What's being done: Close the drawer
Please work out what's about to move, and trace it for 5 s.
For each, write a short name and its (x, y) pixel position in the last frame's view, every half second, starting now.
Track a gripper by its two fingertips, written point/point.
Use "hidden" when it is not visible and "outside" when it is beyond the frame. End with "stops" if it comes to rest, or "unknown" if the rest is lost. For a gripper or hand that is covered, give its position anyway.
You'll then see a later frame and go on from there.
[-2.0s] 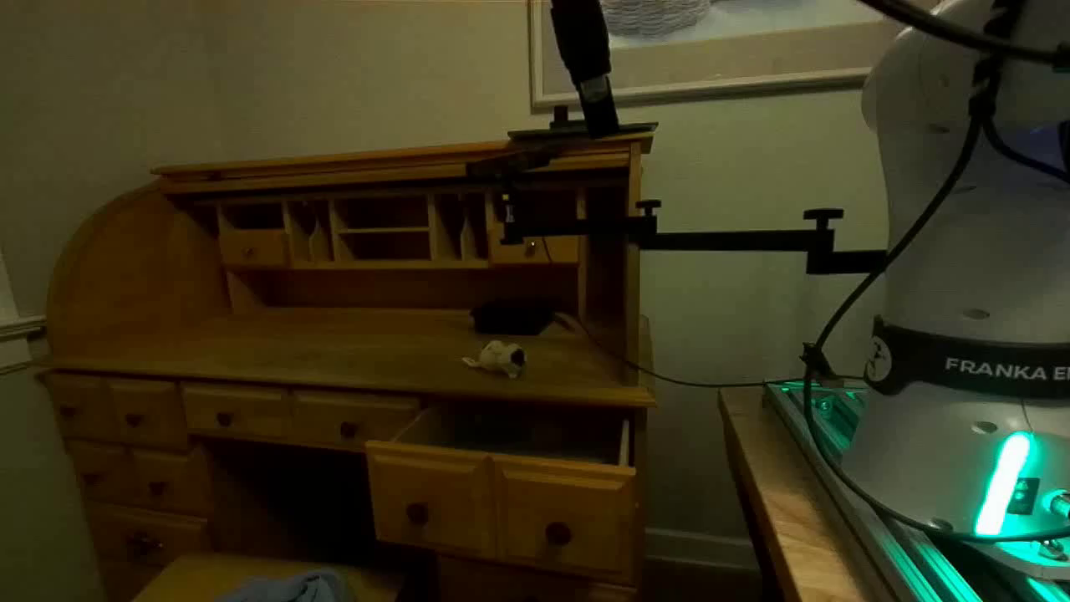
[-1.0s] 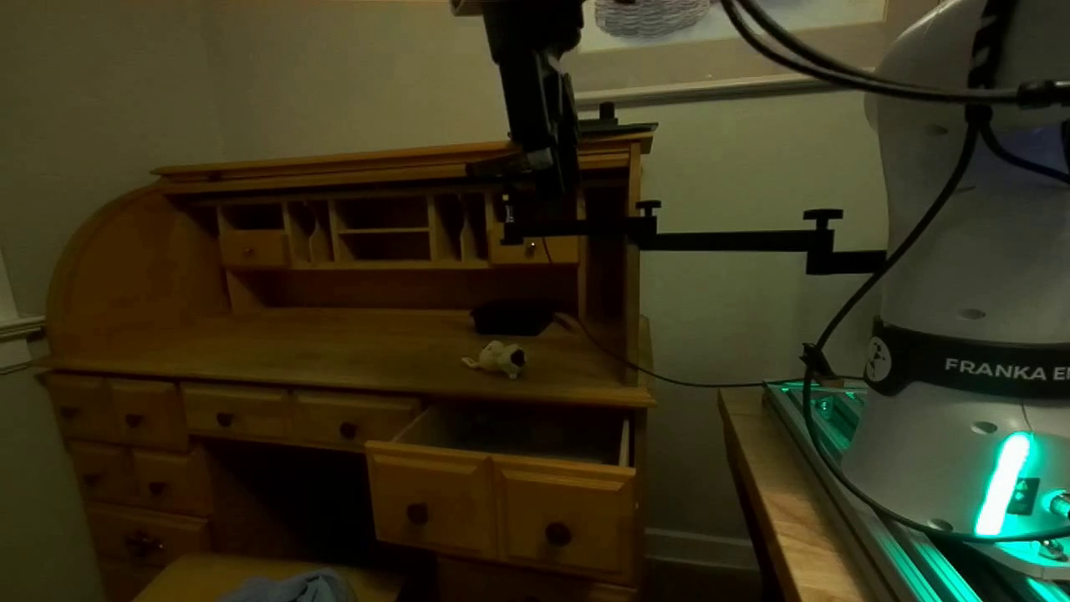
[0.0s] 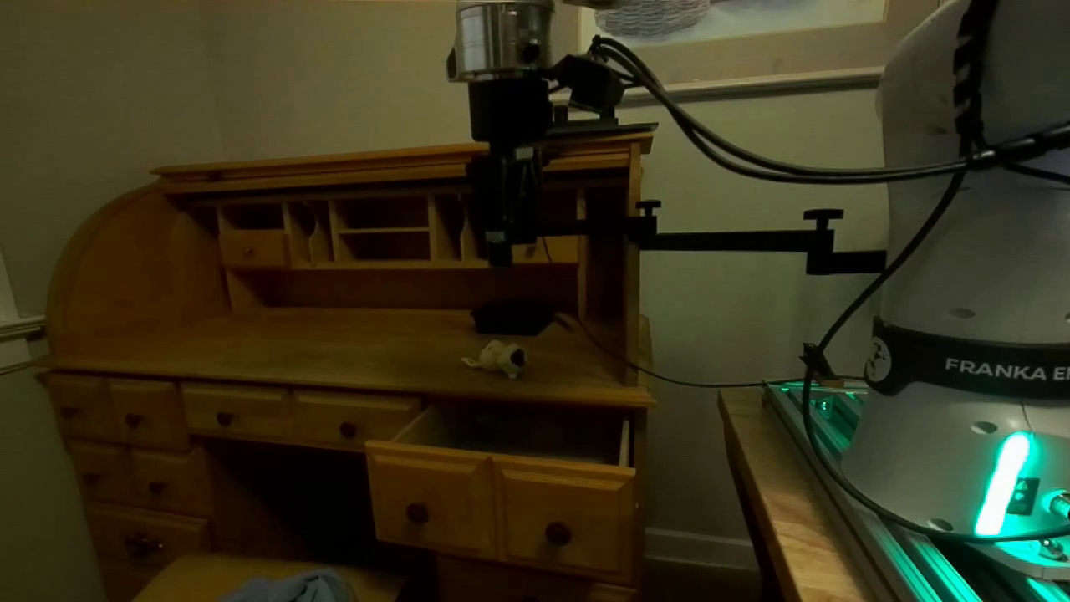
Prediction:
gripper: (525, 243)/(500, 265) (528, 270)/(513, 299) (535, 294)/(525, 326) (518, 302)/(508, 332) (471, 377)/(469, 412) (465, 398)/(463, 435) (478, 398)/(473, 434) (488, 417)/(481, 456) (493, 425)/(484, 470) (497, 430)/(490, 480) (501, 423)/(498, 475)

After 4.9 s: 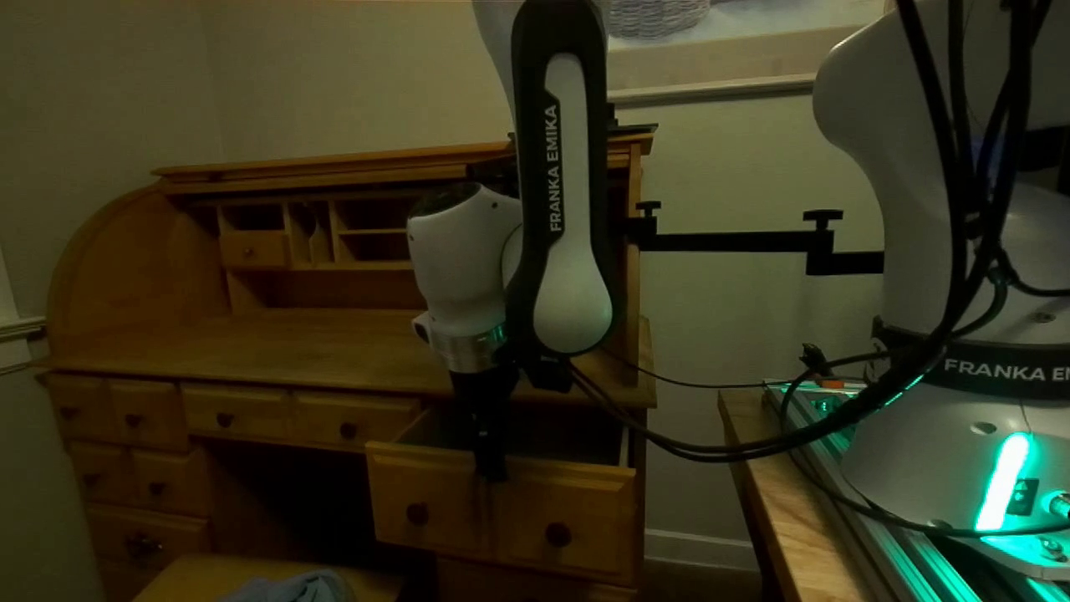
wooden drawer with two knobs: (505, 488) (505, 488) (509, 484) (517, 473) (519, 470) stops
gripper: (500, 424)/(497, 476) (500, 421)/(498, 474) (506, 412)/(503, 464) (524, 394)/(522, 443) (534, 373)/(532, 421) (534, 361)/(532, 410) (509, 379)/(510, 431) (485, 419)/(490, 478) (490, 445)/(494, 506) (513, 450)/(510, 507) (515, 447)/(510, 503)

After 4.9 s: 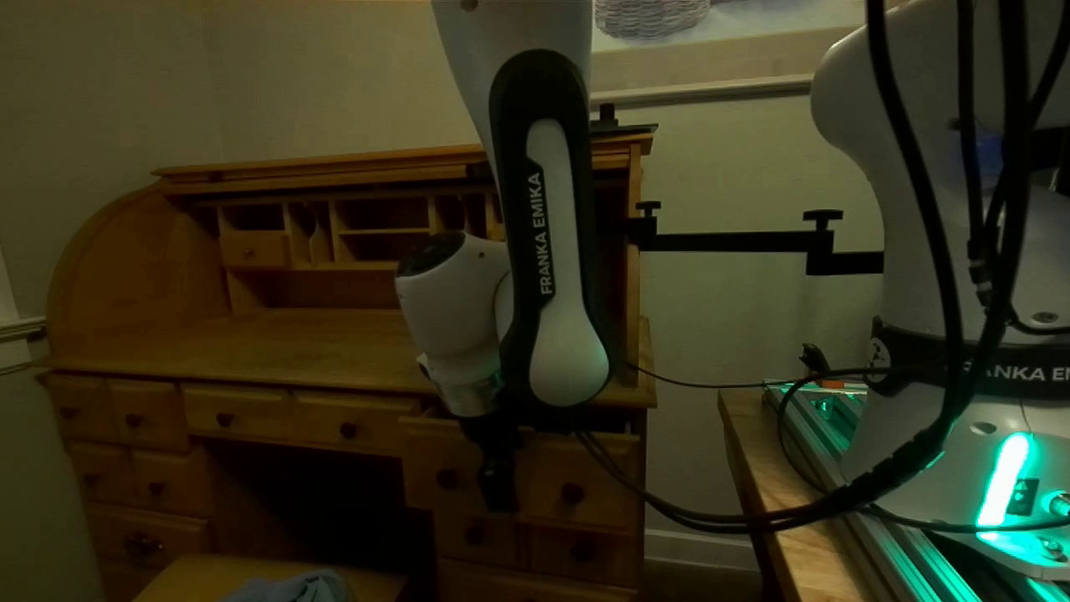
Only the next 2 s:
gripper: (514, 448)/(510, 504) (523, 434)/(517, 488) (546, 413)/(540, 463) (544, 411)/(535, 461) (513, 411)/(497, 460)

